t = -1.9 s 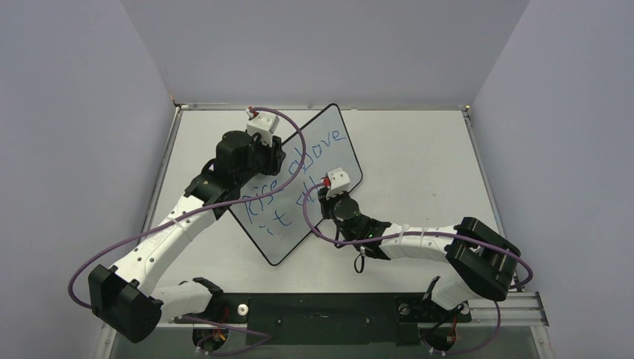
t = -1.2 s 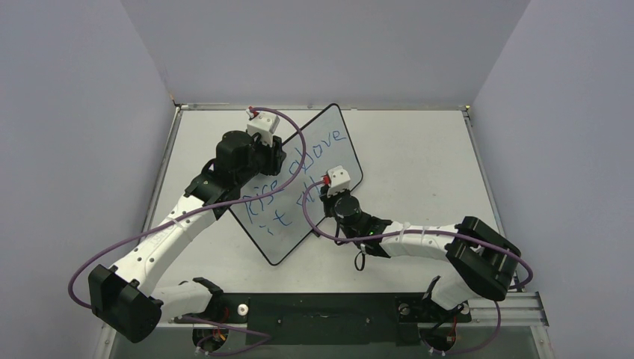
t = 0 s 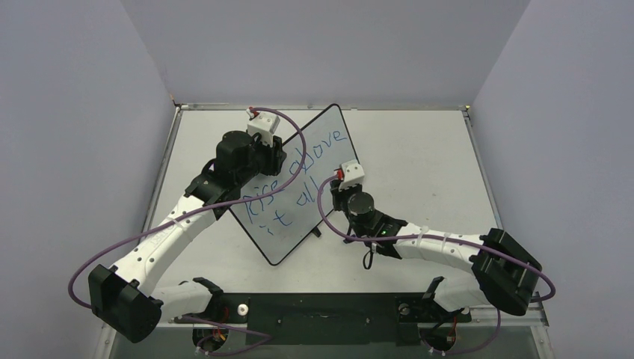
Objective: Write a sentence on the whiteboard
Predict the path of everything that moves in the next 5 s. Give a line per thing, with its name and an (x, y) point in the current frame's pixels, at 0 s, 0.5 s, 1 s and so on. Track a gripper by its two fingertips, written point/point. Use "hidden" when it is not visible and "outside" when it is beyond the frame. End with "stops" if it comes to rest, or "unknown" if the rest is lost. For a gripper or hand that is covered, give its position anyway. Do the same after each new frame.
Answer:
robot's left gripper: (277, 150)/(286, 153) (277, 150)/(286, 153) (277, 150)/(286, 153) (277, 150)/(286, 153) (278, 150)/(286, 154) (282, 147)/(290, 150) (282, 150)/(291, 152) (274, 165)/(283, 166) (271, 170)/(280, 171) (262, 177)/(274, 178) (256, 178)/(271, 179)
robot's right gripper: (332, 181)/(333, 181) (332, 183)/(333, 183) (329, 184)/(330, 184) (329, 183)/(330, 183) (336, 178)/(338, 178) (352, 173)/(354, 173) (366, 172)/(368, 171) stops

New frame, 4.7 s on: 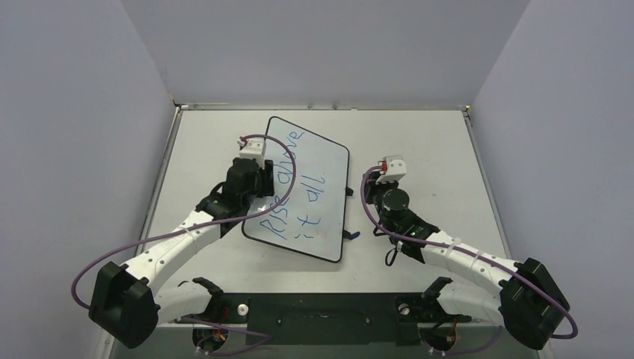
robot's left gripper: (258, 177)/(272, 179) (258, 177)/(273, 179) (262, 175)/(277, 178) (261, 172)/(277, 176) (262, 166)/(279, 172) (312, 191)/(325, 203) (355, 219)/(363, 232) (364, 230)/(370, 241) (359, 232)/(363, 240) (362, 237)/(363, 239) (371, 239)/(376, 249)
robot's right gripper: (365, 174)/(366, 174) (365, 174)/(366, 174) (365, 175)/(366, 175) (364, 175)/(365, 175) (365, 175)/(366, 175) (399, 166)/(400, 166) (437, 153)/(437, 154) stops

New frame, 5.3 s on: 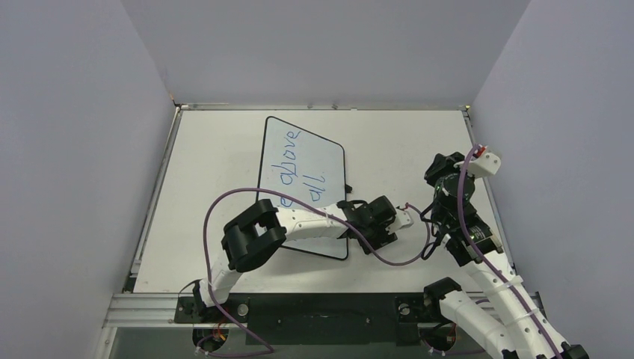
white marker pen: hidden hidden hidden hidden hidden (401, 164) (369, 171) (347, 194) (346, 197) stops
blue marker cap: hidden hidden hidden hidden hidden (343, 199) (326, 205) (322, 211) stops
robot's left gripper: (370, 237)/(375, 248) (367, 239)/(371, 247) (365, 240)/(369, 248) (368, 247)/(368, 248) (363, 235)/(364, 237) (337, 201)/(338, 202) (323, 209)/(324, 211) (318, 214)/(319, 216) stops
robot's right gripper: (439, 155)/(440, 156) (439, 157)/(440, 157) (440, 157)/(441, 157) (440, 157)/(440, 157) (435, 156)/(436, 157) (392, 157)/(393, 157) (360, 167)/(361, 167) (337, 193)/(337, 192) (335, 199)/(336, 199) stops

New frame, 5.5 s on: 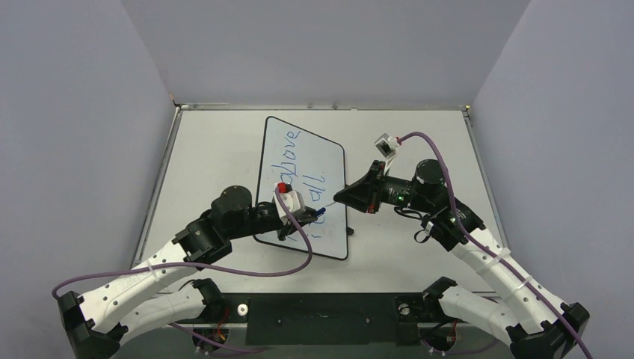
white marker pen: (343, 198) (341, 199) (342, 200) (343, 200) (342, 199) (340, 198) (338, 199) (331, 203) (325, 205) (320, 201) (322, 194)
robot's left gripper: (317, 215)/(318, 217) (317, 214)/(318, 216) (317, 215)/(318, 217) (317, 214)/(318, 216) (317, 214)/(317, 216) (316, 213)/(317, 215) (317, 212)/(317, 214) (315, 215)/(315, 217) (312, 216)/(313, 218) (304, 212)/(305, 214) (302, 205)/(303, 207)
robot's right gripper: (333, 198)/(334, 197) (331, 199)/(331, 198) (330, 200)/(330, 199) (334, 202)/(334, 201) (332, 199)/(333, 198) (329, 198)/(330, 197) (328, 199)/(329, 198) (320, 206)/(320, 205) (314, 208)/(315, 208) (303, 204)/(303, 204) (301, 198)/(302, 198)

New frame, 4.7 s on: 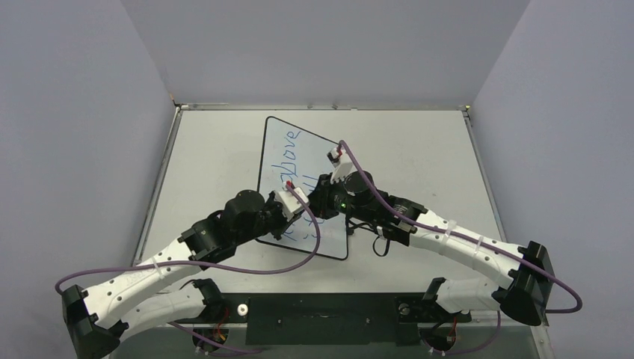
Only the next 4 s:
white marker pen: (319, 199) (325, 189) (336, 184) (347, 181) (371, 188) (388, 197) (384, 201) stops
blue marker cap: hidden hidden hidden (335, 190) (363, 198) (382, 209) (375, 213) stops
robot's left gripper: (301, 212)/(302, 214) (306, 199)/(307, 201) (318, 187)/(319, 189) (322, 165)/(332, 181) (288, 158)/(305, 172) (226, 149)/(246, 152) (217, 158)/(237, 158) (219, 165)/(239, 165) (219, 167)/(239, 167)
robot's right gripper: (300, 205)/(301, 205) (305, 193)/(306, 193) (318, 179)/(318, 179) (337, 180)/(338, 180) (371, 178)/(372, 179) (387, 201)/(388, 201) (385, 198)/(403, 201) (381, 182)/(401, 185) (413, 172)/(434, 180)

